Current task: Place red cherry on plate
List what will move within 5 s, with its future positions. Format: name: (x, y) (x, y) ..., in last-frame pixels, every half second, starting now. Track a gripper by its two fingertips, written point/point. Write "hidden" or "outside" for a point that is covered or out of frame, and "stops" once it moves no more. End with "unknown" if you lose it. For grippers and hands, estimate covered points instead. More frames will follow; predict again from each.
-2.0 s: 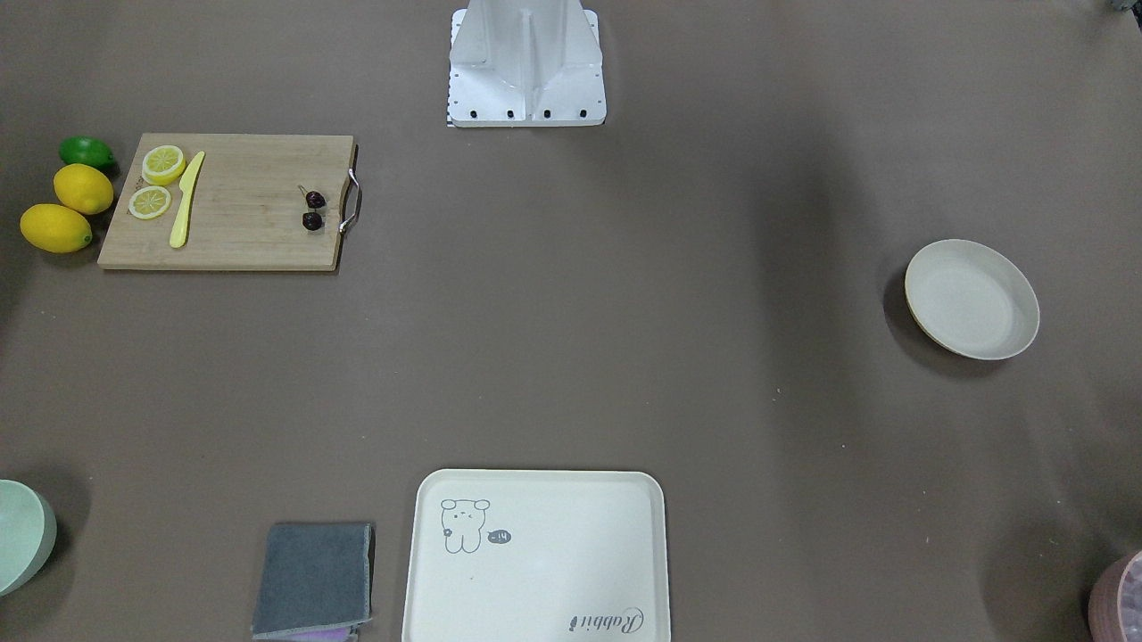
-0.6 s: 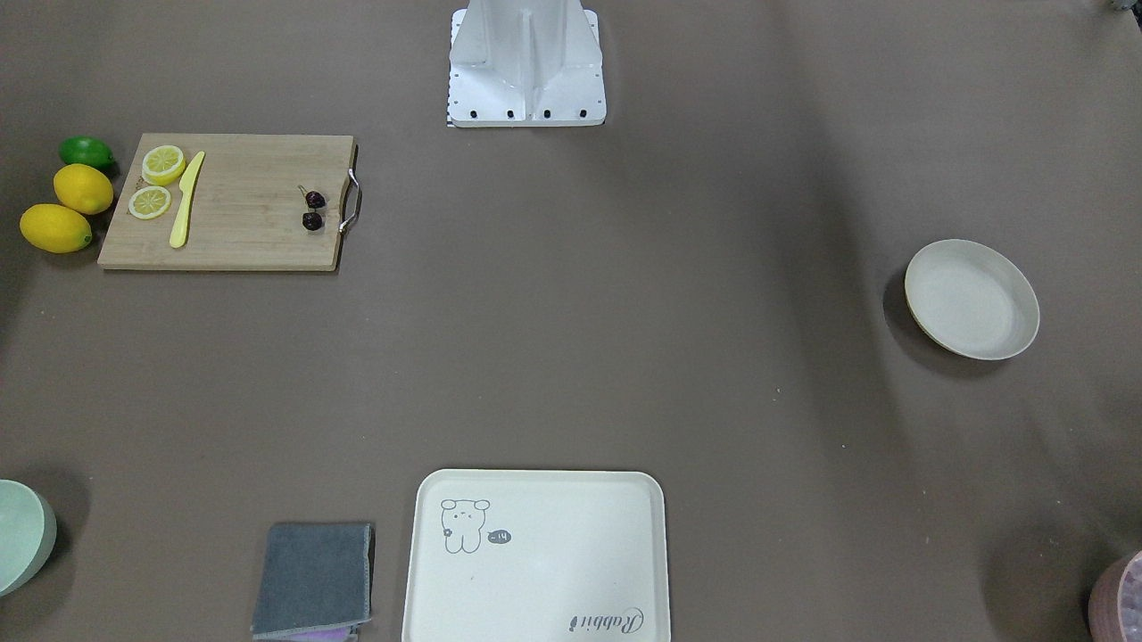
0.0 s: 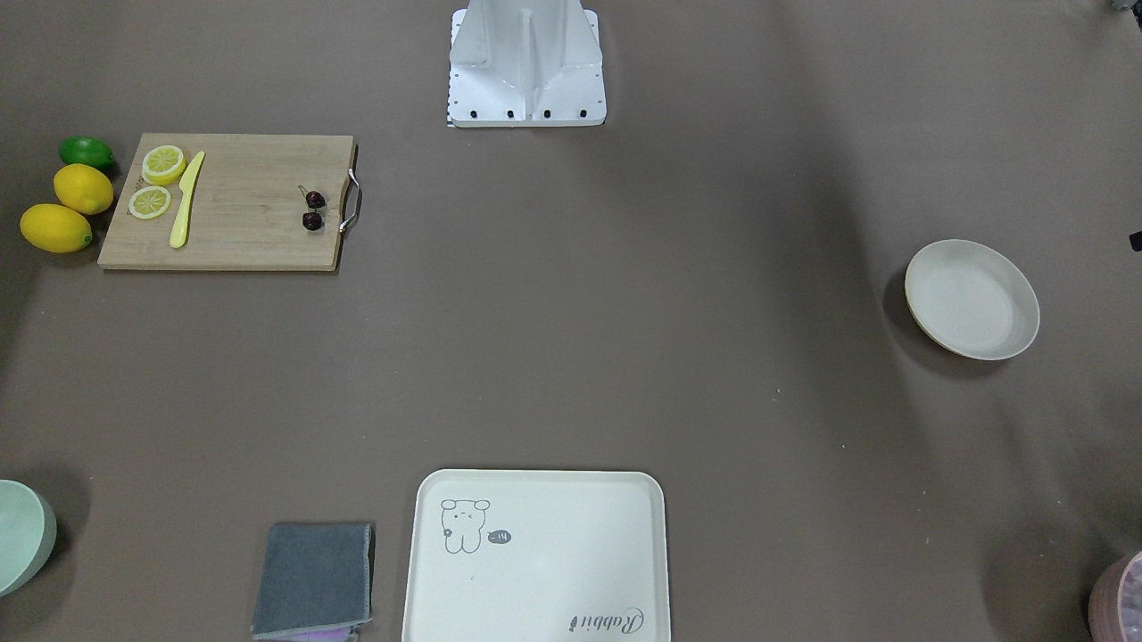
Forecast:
robot's left gripper: outside/(1132, 245) outside/(1124, 239) outside/(1111, 240) (1140, 273)/(1105, 244) outside/(1108, 256) (1129, 312)/(1085, 284) (1119, 326)/(1071, 298) (1124, 326)/(1075, 299) (1108, 320)/(1065, 295) (1091, 315)/(1051, 289) (1089, 268)/(1052, 244)

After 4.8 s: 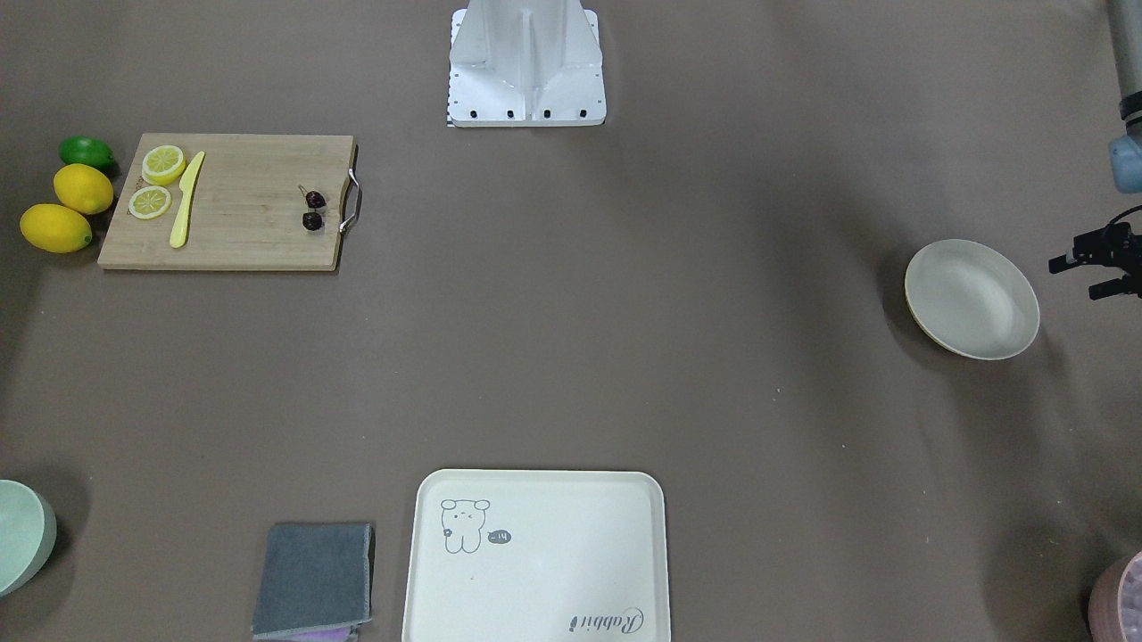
round cream plate: (973, 300) (973, 300) (973, 300) (973, 300) (973, 300) (973, 300) (973, 300) (973, 300) (970, 295) (957, 286) (944, 277)
robot's left gripper: (1089, 293)/(1052, 269) (1093, 242)/(1058, 221) (1121, 247)/(1087, 235) (1125, 288)/(1085, 281) (1057, 305)/(1012, 294) (1051, 300)/(1007, 287) (1050, 298)/(1011, 284) (1047, 298)/(1013, 286) (1037, 298)/(1020, 292) (1028, 297)/(1027, 296) (1004, 287)/(1002, 286)

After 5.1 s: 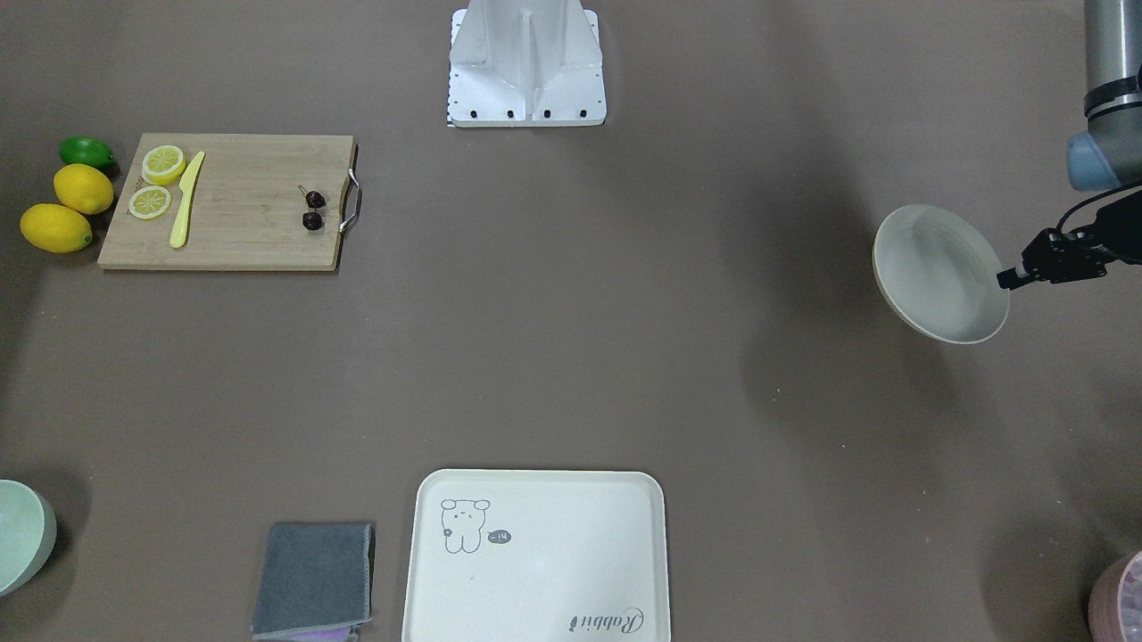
round cream plate: (942, 275) (864, 300) (771, 309) (642, 280) (551, 262) (534, 266) stops
robot's left gripper: (1002, 285)/(1000, 285) (967, 302)/(966, 302) (847, 316)/(844, 316) (690, 269)/(687, 269) (623, 251)/(621, 251) (602, 262)/(600, 262) (602, 271)/(600, 271) (603, 270)/(596, 269) (654, 249)/(601, 238) (820, 258)/(763, 244) (952, 256)/(896, 241)

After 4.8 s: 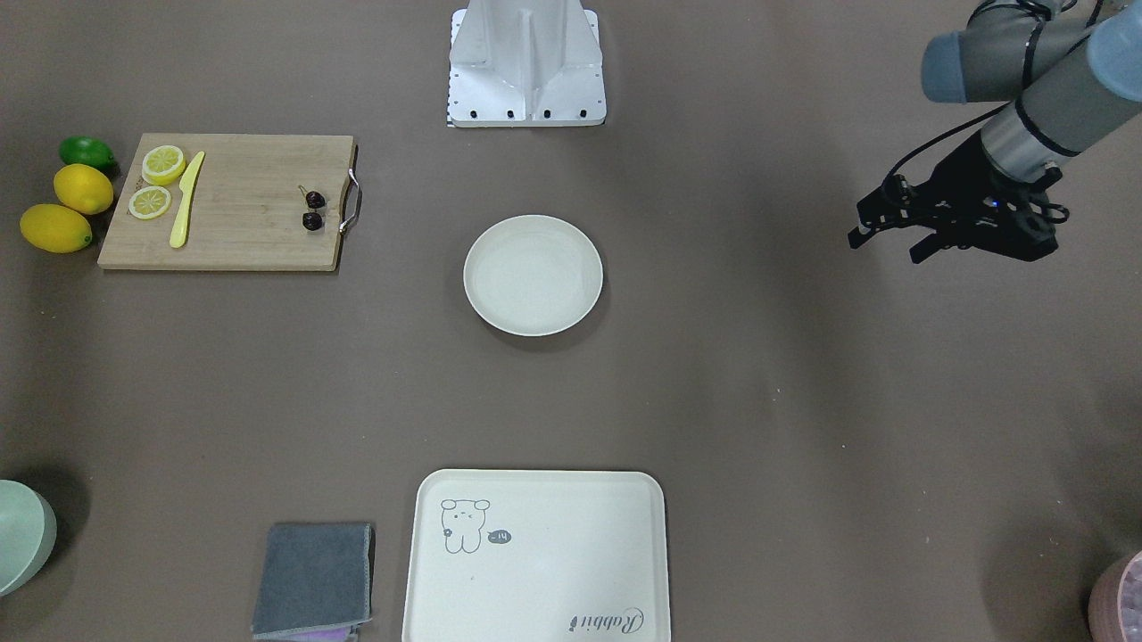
robot's left gripper: (905, 259)/(848, 245) (1000, 246)/(945, 232) (1048, 220)/(996, 207) (1057, 209)/(1007, 198) (1072, 204)/(1023, 195) (1082, 203)/(1033, 194) (1087, 204)/(1038, 197) (1088, 205)/(1039, 198) stops
robot's right gripper: outside outside outside (68, 92)/outside (235, 107)/(156, 107) (297, 136)/(225, 137) (313, 182)/(245, 184) (319, 198)/(257, 200) (331, 202)/(271, 205) (336, 205)/(280, 207) (329, 205)/(301, 207)

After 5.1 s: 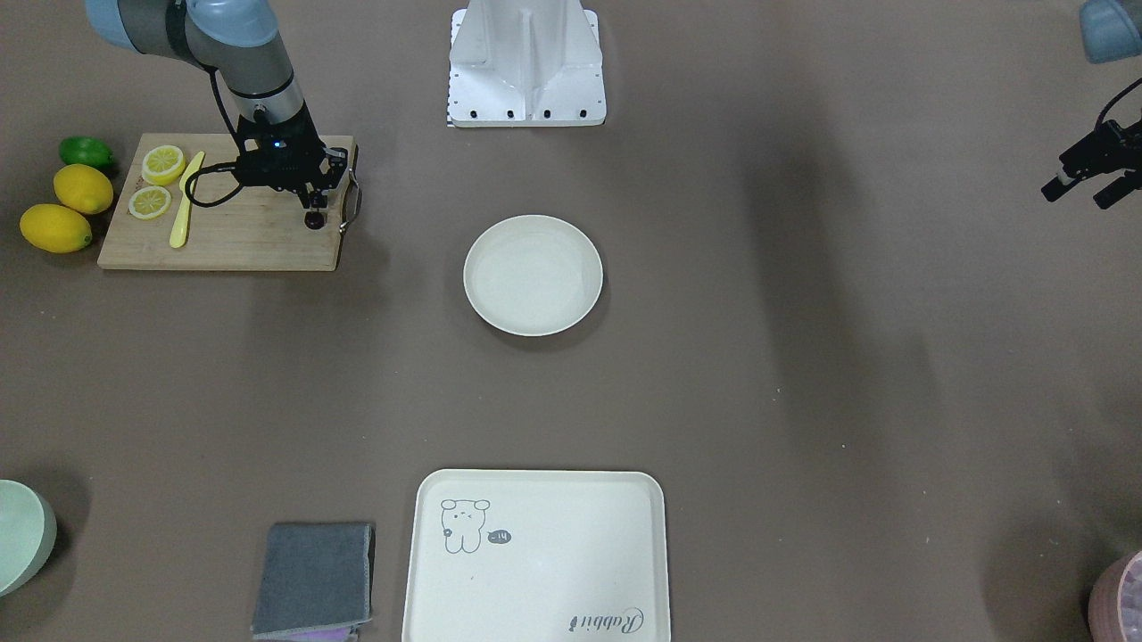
pair of dark red cherries: (314, 210) (311, 199) (290, 183) (229, 159) (283, 150) (397, 163) (483, 214) (520, 257) (533, 275) stops
robot's left gripper: (1097, 205)/(1048, 197) (1097, 205)/(1048, 197) (1097, 205)/(1048, 197) (1096, 205)/(1047, 197) (1098, 206)/(1048, 197) (1106, 198)/(1056, 190) (1112, 190)/(1063, 182) (1115, 183)/(1067, 177) stops
robot's right gripper: (326, 206)/(306, 206) (324, 199)/(314, 200) (301, 179)/(291, 180) (235, 152)/(224, 152) (265, 136)/(252, 136) (409, 153)/(397, 152) (495, 206)/(484, 206) (527, 266)/(518, 266) (537, 276)/(527, 275) stops

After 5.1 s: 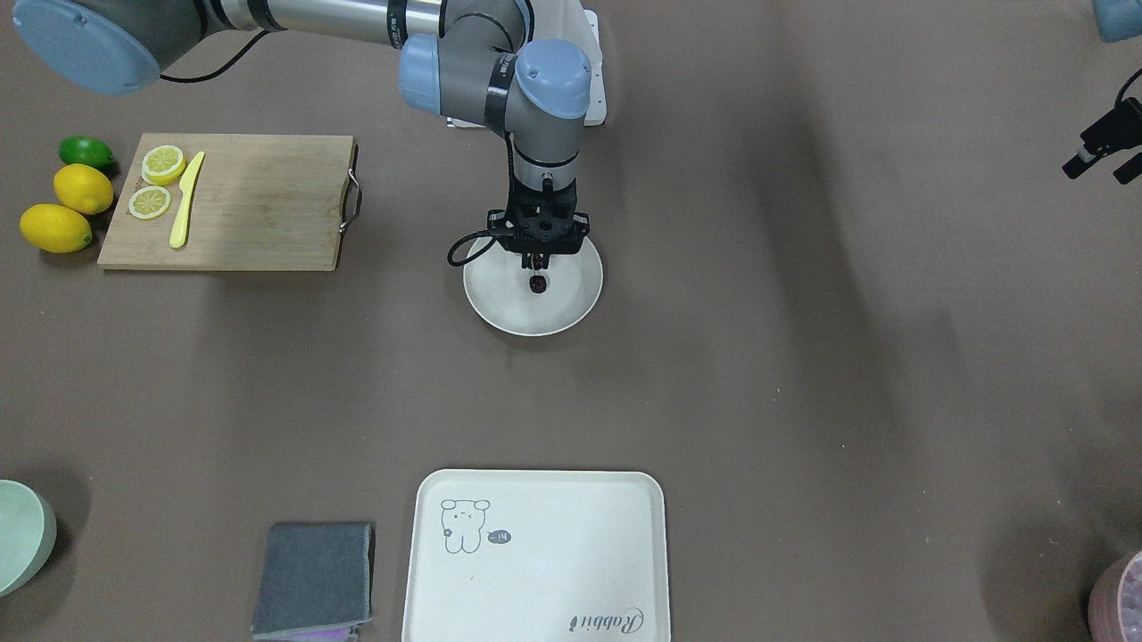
robot's left gripper: (1118, 180)/(1070, 175) (1118, 180)/(1070, 174) (1116, 183)/(1068, 177) (1104, 200)/(1054, 191) (1079, 214)/(1027, 199) (1069, 221)/(1017, 202) (1080, 220)/(1032, 201) outside/(1102, 246) outside outside outside
robot's right gripper: (539, 268)/(526, 268) (554, 256)/(492, 252) (432, 222)/(353, 219) (113, 252)/(19, 255) outside outside outside outside outside outside outside

